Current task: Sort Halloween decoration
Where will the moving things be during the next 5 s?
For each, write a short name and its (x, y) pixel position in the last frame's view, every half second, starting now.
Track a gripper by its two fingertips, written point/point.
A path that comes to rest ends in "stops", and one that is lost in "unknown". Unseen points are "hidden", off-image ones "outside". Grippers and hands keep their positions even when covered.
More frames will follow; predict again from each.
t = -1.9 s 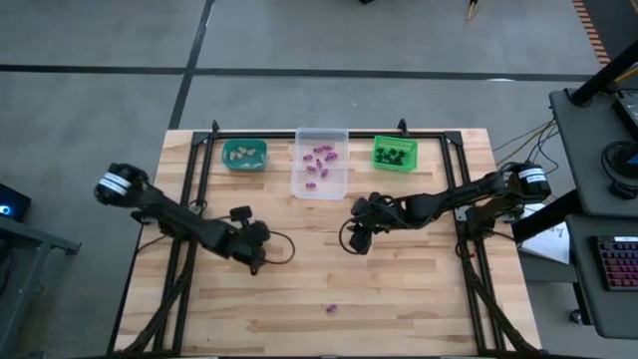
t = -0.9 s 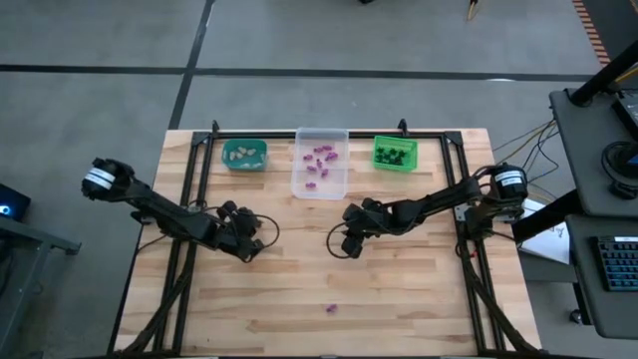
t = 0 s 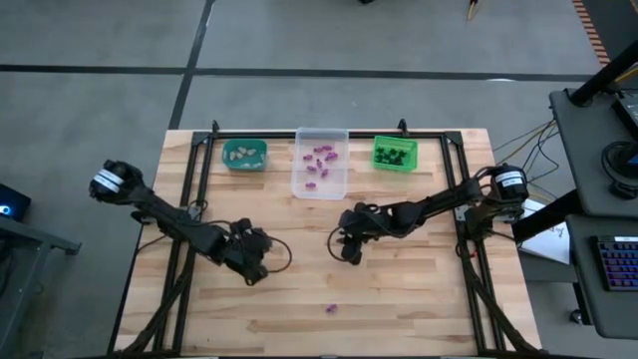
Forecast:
robot's left gripper: (269, 249)/(269, 249) (269, 267)/(269, 267) (265, 246)/(265, 250) (265, 235)/(266, 246) (268, 237)/(269, 244) (272, 240)/(272, 241) (274, 240)/(274, 240) (273, 234)/(275, 244) (276, 237)/(277, 240) stops
robot's right gripper: (338, 240)/(340, 234) (338, 241)/(338, 235) (335, 241)/(335, 234) (337, 248)/(336, 241) (337, 249)/(337, 243) (339, 250)/(339, 243) (339, 251)/(339, 244) (339, 251)/(339, 244) (339, 251)/(339, 245) (339, 253)/(339, 247) (332, 253)/(332, 246)

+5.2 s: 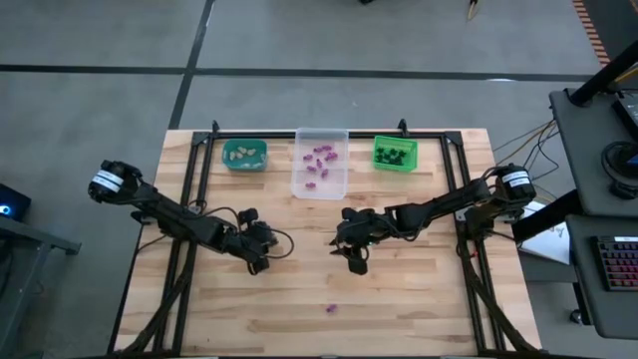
black toy spider: hidden hidden (274, 238) (275, 239) (275, 239) (279, 242) (282, 244) (283, 245) (283, 246) (285, 248) (287, 249)
robot's left gripper: (273, 235)/(275, 241) (269, 233)/(271, 241) (274, 238)/(274, 239) (278, 239)/(278, 240) (273, 234)/(274, 240) (275, 235)/(277, 243) (280, 234)/(283, 245) (281, 237)/(285, 247) (283, 241)/(284, 244) (289, 234)/(289, 236) (279, 236)/(280, 238)
robot's right gripper: (330, 253)/(330, 246) (330, 251)/(329, 244) (330, 251)/(329, 244) (337, 249)/(336, 242) (335, 249)/(335, 242) (335, 250)/(335, 243) (335, 250)/(335, 243) (335, 250)/(335, 243) (335, 250)/(335, 243) (333, 250)/(332, 243) (312, 244)/(312, 237)

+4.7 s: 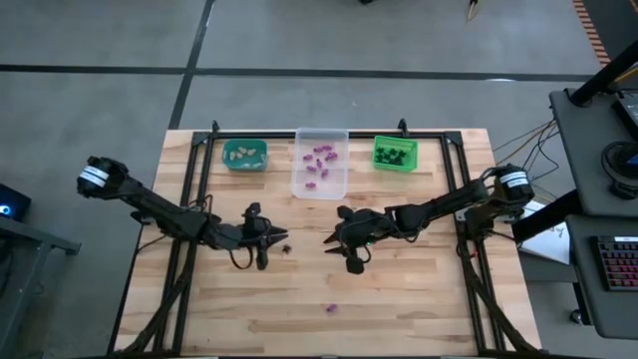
robot's left gripper: (287, 232)/(288, 235) (279, 241)/(279, 243) (280, 246)/(280, 249) (285, 246)/(285, 248) (284, 246)/(284, 248) (286, 247)/(288, 251) (288, 247)/(292, 257) (287, 246)/(291, 255) (281, 248)/(286, 257) (266, 245)/(271, 255) (268, 242)/(274, 249)
robot's right gripper: (326, 251)/(325, 244) (304, 245)/(305, 238) (293, 248)/(293, 248) (288, 248)/(288, 248) (293, 248)/(293, 247) (326, 245)/(326, 245) (321, 241)/(321, 241) stops

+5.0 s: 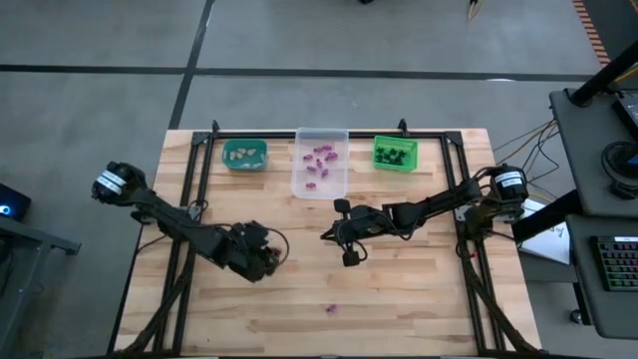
robot's left gripper: (268, 242)/(274, 249) (270, 249)/(279, 253) (271, 250)/(280, 255) (273, 249)/(282, 254) (275, 249)/(282, 254) (276, 250)/(281, 253) (283, 239)/(286, 243) (274, 260)/(275, 266) (270, 259)/(270, 264) (271, 253)/(271, 259) (272, 247)/(273, 258)

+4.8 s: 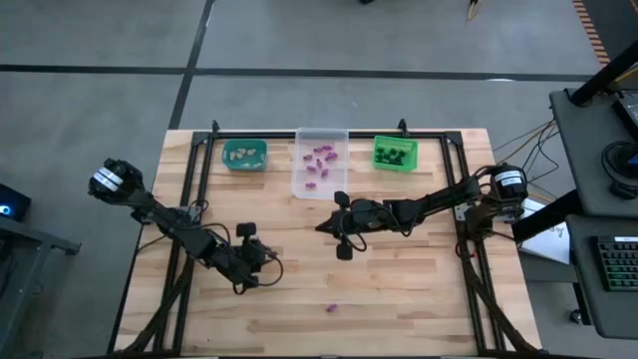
robot's right gripper: (315, 229)/(315, 229) (315, 229)/(315, 229) (315, 230)/(315, 230) (315, 230)/(315, 230) (316, 230)/(316, 230) (315, 231)/(315, 231) (297, 238)/(297, 238) (281, 246)/(281, 246) (279, 248)/(279, 248) (278, 254)/(278, 254) (278, 259)/(278, 259)

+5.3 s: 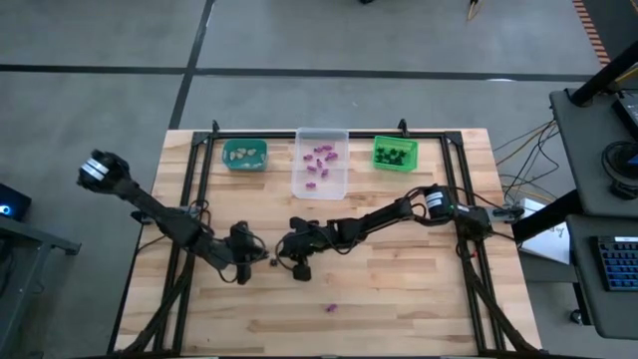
black toy spider: (273, 262) (273, 262) (273, 262) hidden hidden hidden hidden hidden (283, 260) (349, 266) (413, 270)
robot's left gripper: (268, 254)/(268, 256) (261, 259)/(262, 261) (271, 261)/(271, 263) (276, 252)/(276, 254) (242, 267)/(243, 268) (226, 261)/(228, 262) (226, 264)/(234, 269) (228, 261)/(238, 268) (236, 257)/(241, 262) (265, 252)/(268, 256) (270, 248)/(272, 253)

